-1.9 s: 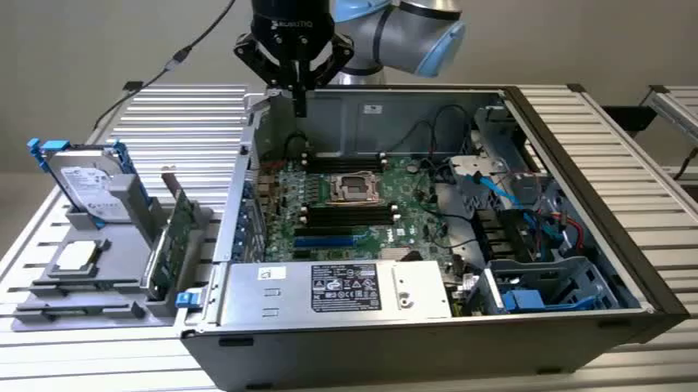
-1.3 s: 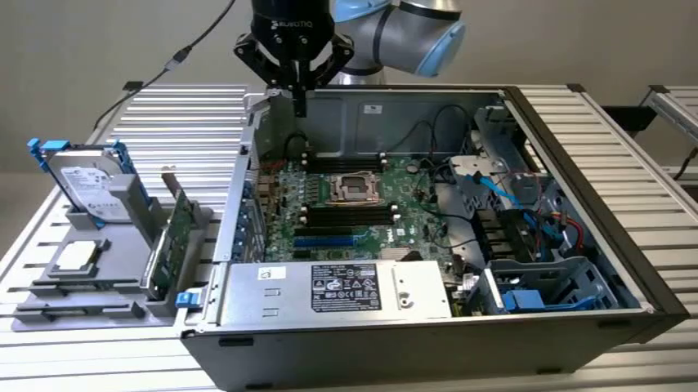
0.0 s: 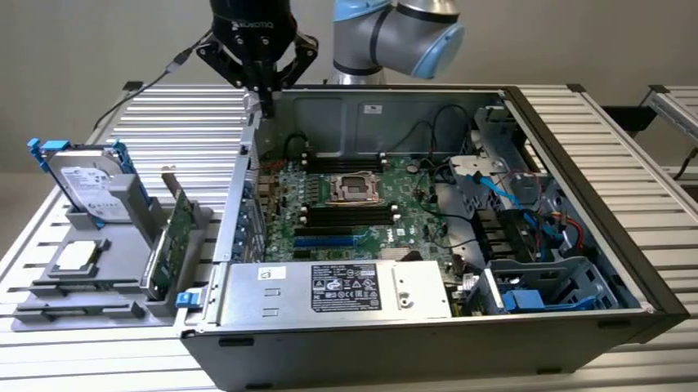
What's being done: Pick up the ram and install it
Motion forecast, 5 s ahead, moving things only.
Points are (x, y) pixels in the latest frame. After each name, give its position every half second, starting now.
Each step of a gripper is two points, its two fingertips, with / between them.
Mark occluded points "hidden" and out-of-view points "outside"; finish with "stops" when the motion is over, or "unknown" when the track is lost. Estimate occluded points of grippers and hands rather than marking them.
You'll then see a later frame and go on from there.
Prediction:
gripper: (268, 113)/(267, 113) (249, 116)/(249, 116) (230, 118)/(230, 118) (210, 121)/(210, 121) (190, 124)/(190, 124) (170, 128)/(169, 128) (148, 132)/(148, 132) (126, 137)/(126, 137) (107, 145)/(106, 145) (94, 155)/(93, 155) (83, 165)/(82, 165)

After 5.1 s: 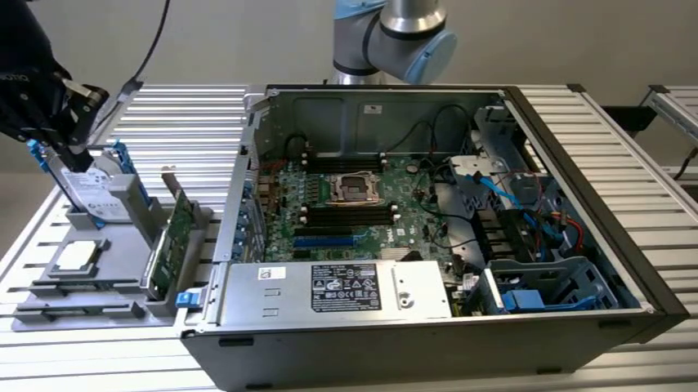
gripper: (81, 166)/(80, 166) (73, 177)/(72, 177) (68, 188)/(67, 188) (63, 198)/(62, 198) (57, 206)/(56, 206) (51, 214)/(51, 214) (45, 222)/(45, 222) (39, 228)/(38, 228) (33, 230)/(32, 230) stops

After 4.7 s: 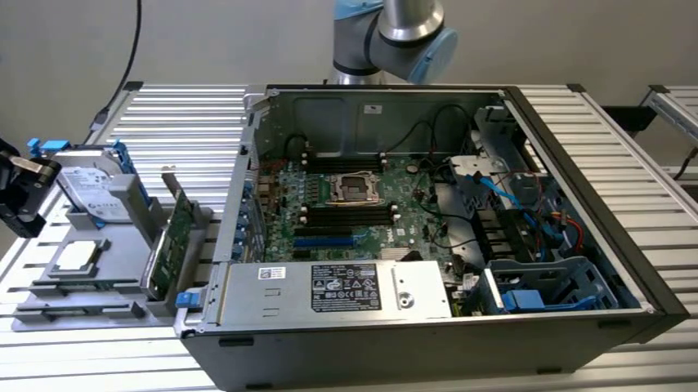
gripper: (33, 230)/(32, 230) (33, 230)/(32, 230) (33, 230)/(32, 230) (32, 233)/(31, 233) (32, 235)/(32, 235) (33, 237)/(32, 237) (33, 239)/(32, 239) (33, 241)/(33, 241) stops

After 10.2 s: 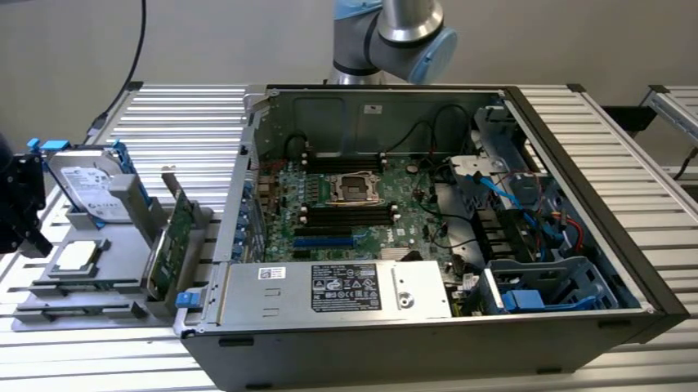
gripper: (39, 253)/(38, 254) (43, 246)/(34, 262) (47, 247)/(35, 268) (50, 253)/(39, 273) (54, 259)/(42, 279) (57, 264)/(46, 284) (61, 269)/(50, 289) (65, 273)/(55, 293) (69, 277)/(59, 297) (72, 281)/(63, 301) (76, 286)/(66, 306)

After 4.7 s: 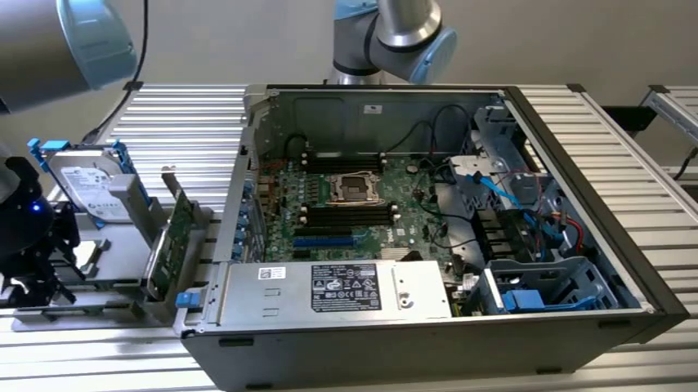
gripper: (74, 283)/(64, 303) (76, 289)/(67, 309) (79, 296)/(69, 316) (82, 299)/(73, 319) (85, 303)/(77, 322) (87, 304)/(79, 324) (87, 304)/(79, 324) (86, 304)/(78, 323) (86, 304)/(78, 323) (84, 310)/(80, 318) (82, 312)/(81, 315)

